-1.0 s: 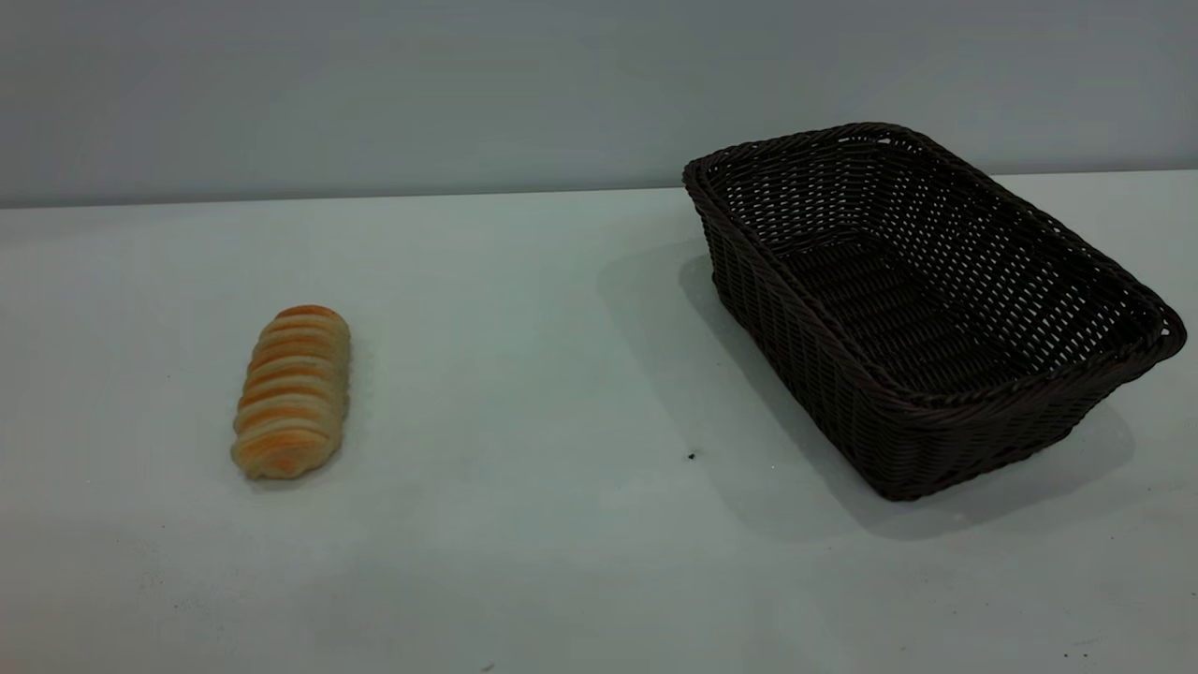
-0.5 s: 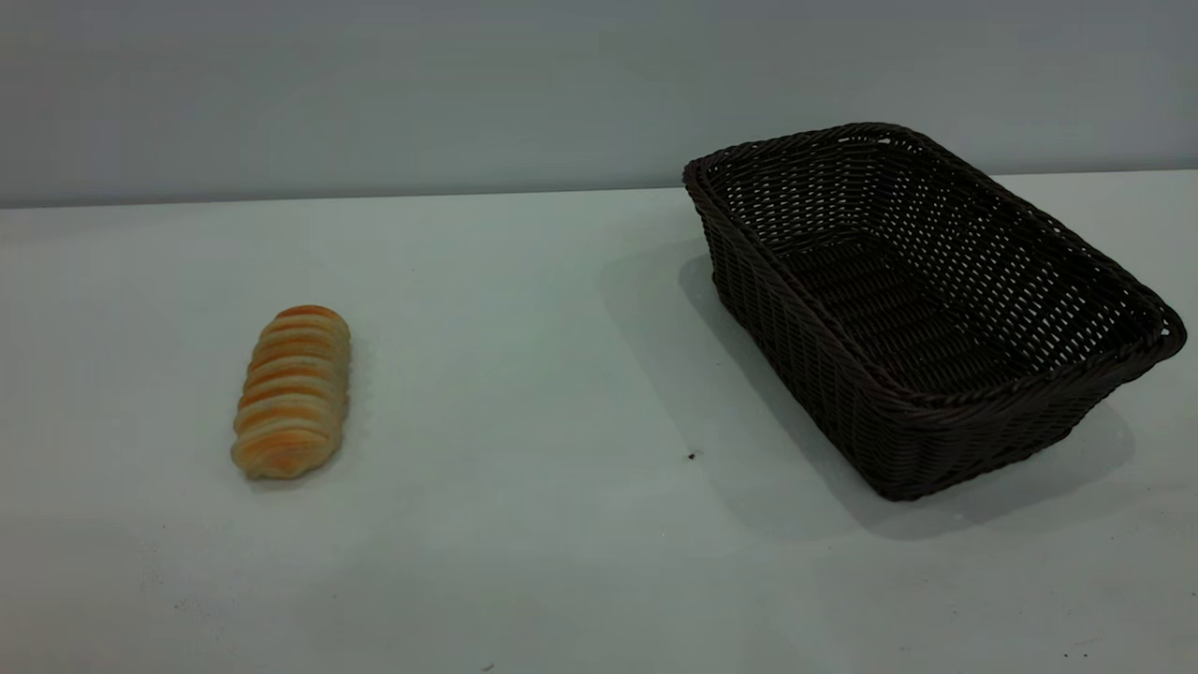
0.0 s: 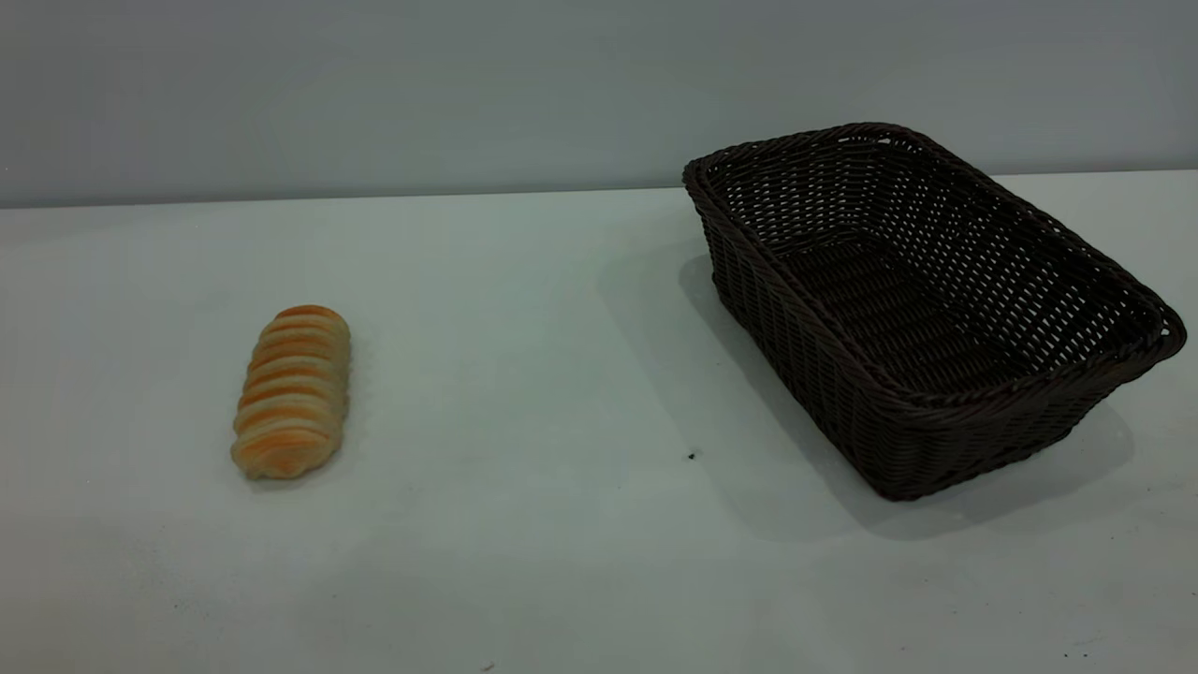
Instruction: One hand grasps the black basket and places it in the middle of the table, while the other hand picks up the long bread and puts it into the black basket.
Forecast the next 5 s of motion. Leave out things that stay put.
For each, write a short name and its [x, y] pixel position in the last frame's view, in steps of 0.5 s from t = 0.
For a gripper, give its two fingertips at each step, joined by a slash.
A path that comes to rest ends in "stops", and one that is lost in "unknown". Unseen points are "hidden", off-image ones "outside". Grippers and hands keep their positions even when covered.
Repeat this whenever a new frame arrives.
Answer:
black wicker basket: [921, 309] [921, 309] [921, 309] [921, 309] [921, 309] [921, 309] [890, 310] [784, 325] [657, 344] stops
robot's left gripper: outside outside outside outside outside outside outside outside outside [18, 208]/[113, 199] [236, 358]/[309, 357]
robot's right gripper: outside outside outside outside [1011, 319]/[1098, 398] [960, 367]/[1022, 446] [1009, 425]/[1018, 437] [899, 295]/[910, 302] [842, 331]/[852, 333] [844, 272]/[900, 281] outside

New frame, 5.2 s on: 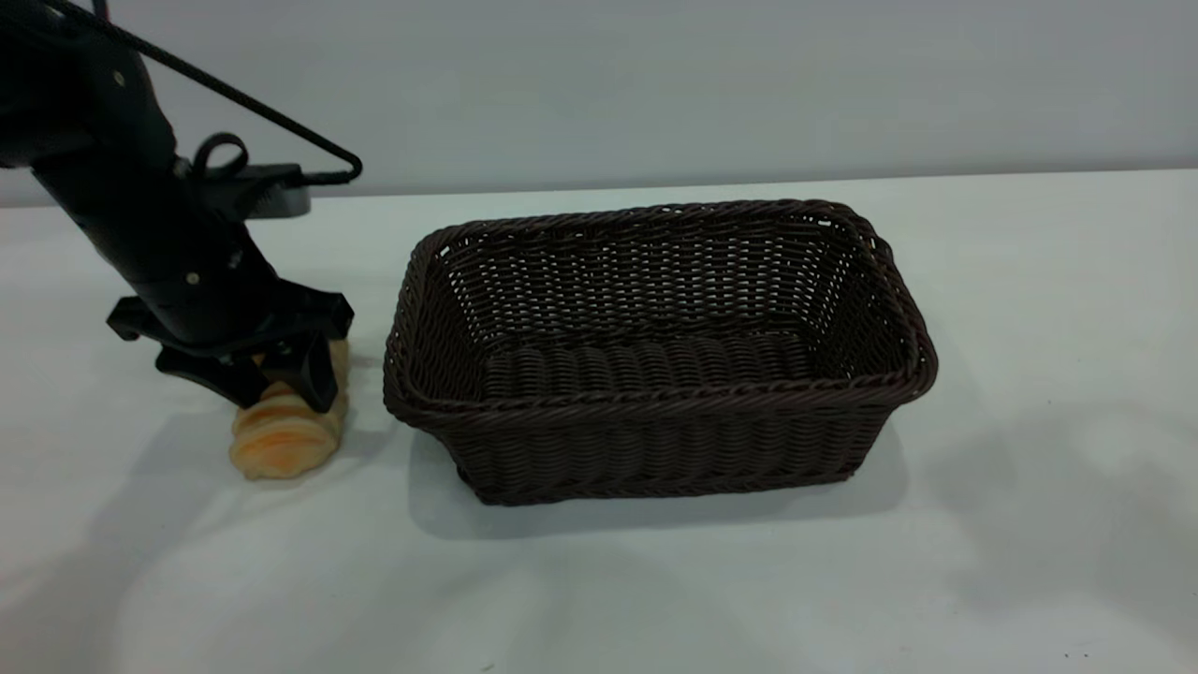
long ridged bread: [292, 391] [397, 318] [501, 245] [569, 234] [590, 302] [610, 367] stops
robot's left gripper: [259, 397]/[327, 400] [282, 388]/[293, 389] [366, 120]/[374, 124] [606, 345]/[610, 351] [601, 283]/[642, 341] outside outside outside outside outside outside

